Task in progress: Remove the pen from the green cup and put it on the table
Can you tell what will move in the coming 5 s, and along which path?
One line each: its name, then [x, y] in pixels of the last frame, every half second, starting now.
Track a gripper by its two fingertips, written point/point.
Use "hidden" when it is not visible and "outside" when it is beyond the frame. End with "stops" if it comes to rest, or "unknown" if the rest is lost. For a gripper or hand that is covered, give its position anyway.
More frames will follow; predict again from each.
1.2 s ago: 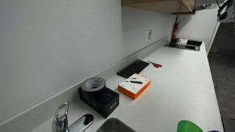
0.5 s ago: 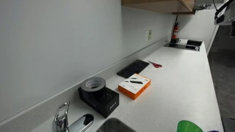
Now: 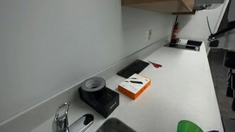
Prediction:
grey pen with purple cap: [204, 131] [204, 131] [204, 131] [204, 131] [204, 131] [201, 131] [196, 131] [192, 118] [187, 100] [178, 92] [169, 101]
green plastic cup: [189, 129] [189, 129] [189, 129] [189, 129] [189, 129] [188, 128] [186, 128] [182, 127] [179, 126] stops
black robot gripper: [234, 111]/[228, 96] [231, 117]/[226, 101] [232, 118]/[225, 103] [228, 124]/[221, 115] [222, 131]/[215, 128] [218, 131]/[213, 130] [215, 131]/[211, 130] [212, 121]/[209, 117] [206, 104]/[205, 99] [192, 96]/[191, 91] [178, 105]/[181, 102]

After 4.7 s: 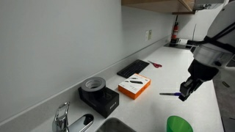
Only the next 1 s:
grey pen with purple cap: [171, 94] [168, 107] [165, 108]
black robot gripper: [182, 99]/[182, 94] [175, 111]/[179, 109] [172, 108]/[183, 104]

